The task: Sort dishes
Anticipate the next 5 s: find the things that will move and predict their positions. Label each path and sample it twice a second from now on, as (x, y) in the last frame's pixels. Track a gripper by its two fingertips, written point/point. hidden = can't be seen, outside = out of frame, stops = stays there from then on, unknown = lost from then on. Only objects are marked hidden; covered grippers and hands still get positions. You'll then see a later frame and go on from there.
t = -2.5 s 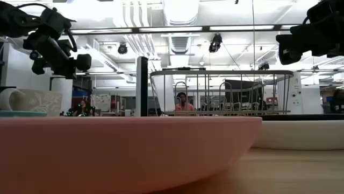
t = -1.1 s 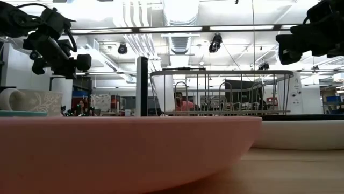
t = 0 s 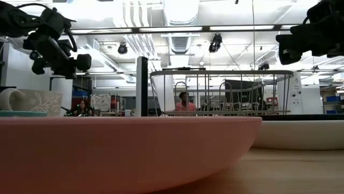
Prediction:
teal plate: (6, 122) (6, 122) (6, 122) (6, 122) (6, 122) (6, 122) (6, 122) (6, 122) (7, 116) (8, 101) (9, 94)
pink plate: (102, 154) (102, 154) (102, 154) (102, 154) (102, 154) (102, 154) (102, 154) (102, 154) (102, 154) (102, 154) (115, 155)
left gripper: (69, 78)/(76, 78) (78, 67)/(87, 68) (112, 6)/(119, 5) outside outside outside outside outside outside outside outside
right gripper: (276, 37)/(277, 40) (275, 37)/(275, 40) (270, 40)/(271, 43) (270, 39)/(271, 43) (271, 39)/(271, 43) (271, 39)/(271, 43) (271, 40)/(271, 43) (271, 42)/(271, 45) stops

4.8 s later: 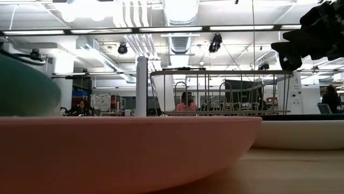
teal plate: (8, 92) (9, 98) (11, 103) hidden hidden hidden (193, 11) (182, 27) (173, 17) (172, 8) (181, 8)
pink plate: (102, 154) (134, 156) (167, 159) stops
right gripper: (271, 44)/(271, 47) (271, 44)/(271, 47) (271, 44)/(271, 47) (271, 42)/(271, 45) (271, 42)/(271, 46) (272, 39)/(268, 46) (272, 33)/(266, 43) (272, 26)/(266, 34) (264, 16)/(264, 22) (241, 10)/(242, 16) (244, 6)/(242, 13)

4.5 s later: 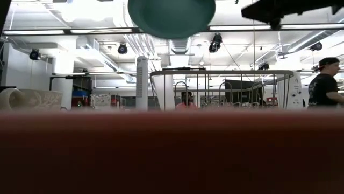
teal plate: (172, 8) (181, 8) (189, 8) (201, 5) (117, 56) (24, 97) hidden hidden hidden hidden hidden
right gripper: (241, 10)/(242, 16) (244, 6)/(242, 13) (247, 2)/(242, 11) (242, 0)/(242, 7) (235, 2)/(236, 6) (238, 19)/(238, 22) (241, 32)/(241, 34) (242, 34)/(242, 36) (242, 34)/(242, 37) (243, 36)/(243, 39) (244, 41)/(244, 44)

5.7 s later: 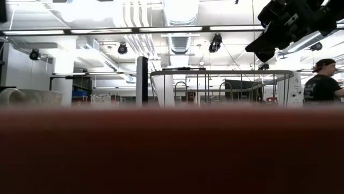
teal plate: hidden hidden hidden (30, 77) hidden (56, 32) (91, 32) (150, 32) (190, 19) (207, 9) (217, 4)
pink plate: (170, 156) (170, 156) (170, 156) (170, 156) (178, 122) (218, 130) (235, 152) (225, 153) (204, 156) (175, 154) (175, 154)
left gripper: outside outside outside outside outside outside outside (128, 15)/(124, 16) (145, 1)/(141, 2) outside outside
right gripper: (246, 48)/(246, 51) (246, 48)/(246, 51) (246, 48)/(246, 51) (245, 50)/(245, 53) outside (240, 50)/(241, 54) (238, 35)/(238, 45) (234, 11)/(231, 31) (226, 10)/(232, 25) (225, 18)/(230, 26) (234, 3)/(236, 14)

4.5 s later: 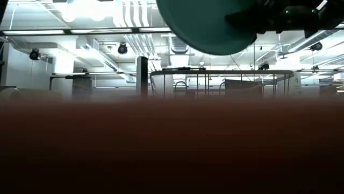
teal plate: (207, 9) (217, 4) (209, 2) (199, 10) (197, 38) (194, 63) (192, 72) (189, 78) (186, 79) stops
left gripper: outside outside outside outside (185, 36)/(192, 34) (180, 48)/(187, 46) (177, 56)/(184, 55) (174, 62)/(184, 61) (170, 61)/(185, 62) (166, 60)/(184, 61) (164, 55)/(181, 55)
right gripper: (225, 18)/(230, 26) (234, 3)/(236, 14) (233, 17)/(233, 26) (247, 35)/(244, 47) (258, 54)/(255, 65) (261, 55)/(258, 66) stops

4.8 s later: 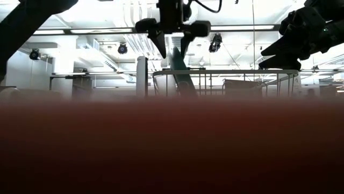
teal plate: (184, 79) (184, 79) (186, 79) (198, 81) (210, 84) (211, 85) (211, 85) (208, 84) (197, 82) (189, 80) (188, 77)
wire dish rack: (226, 94) (226, 94) (227, 93) (235, 94) (244, 95) (246, 95) (246, 95) (244, 95) (233, 94) (224, 92) (223, 90)
left gripper: (164, 59)/(182, 60) (162, 48)/(179, 48) (167, 27)/(175, 23) (175, 29)/(180, 25) (185, 36)/(189, 33) (193, 54)/(197, 52) (189, 73)/(193, 71) (184, 88)/(187, 86) (175, 89)/(178, 88) (171, 86)/(173, 85) (174, 82)/(176, 81)
right gripper: (261, 53)/(259, 65) (261, 54)/(259, 65) (266, 48)/(261, 61) (275, 52)/(274, 63) (276, 39)/(280, 52) (283, 29)/(285, 39) (301, 49)/(306, 55) (314, 67)/(321, 70) (308, 77)/(311, 79) (296, 80)/(299, 82) (297, 80)/(301, 82)

